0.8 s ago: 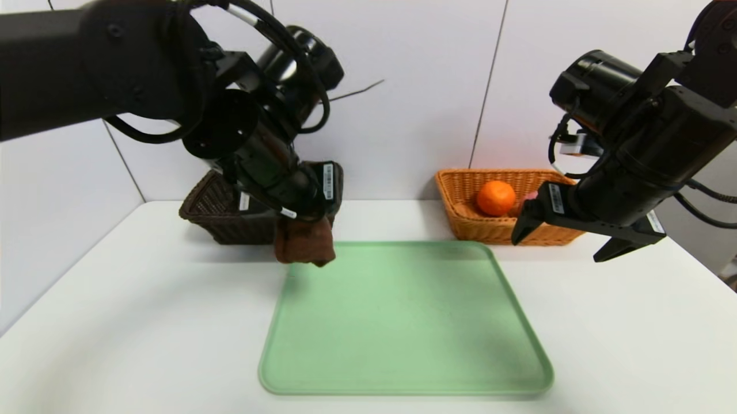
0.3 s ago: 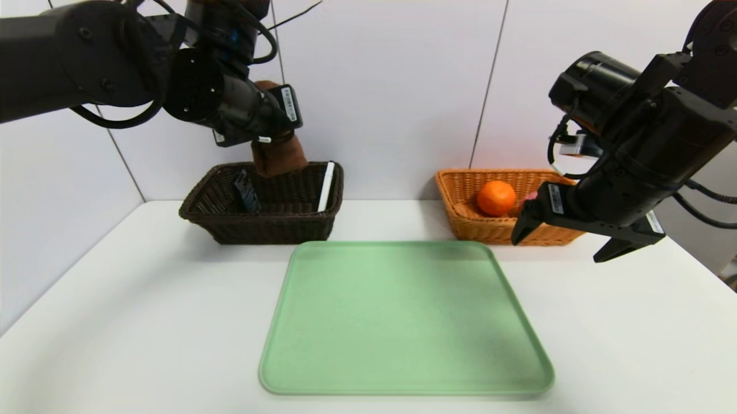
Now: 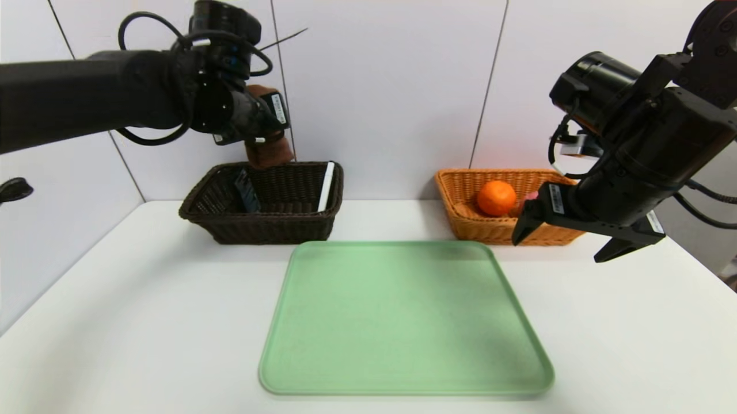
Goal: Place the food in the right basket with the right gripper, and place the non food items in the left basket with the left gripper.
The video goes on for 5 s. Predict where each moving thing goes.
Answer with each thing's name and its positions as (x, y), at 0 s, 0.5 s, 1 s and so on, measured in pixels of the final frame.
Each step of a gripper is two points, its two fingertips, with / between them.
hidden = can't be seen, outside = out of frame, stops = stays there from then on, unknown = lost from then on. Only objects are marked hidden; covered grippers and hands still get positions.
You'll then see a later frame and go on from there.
brown rolled towel: (266, 128) (274, 152) (280, 174) (276, 186) stops
robot's left gripper: (259, 126)/(272, 122) (267, 155)/(279, 153) (269, 170)/(292, 166) (249, 139)/(290, 136) (178, 95)/(240, 92) (54, 178)/(140, 179) outside outside outside outside outside
robot's right gripper: (520, 243)/(595, 256) (518, 244)/(593, 257) (516, 246)/(589, 257) (511, 243)/(583, 254) (514, 209)/(583, 210) (516, 169)/(582, 156) (600, 161)/(684, 160) (736, 264)/outside outside outside outside

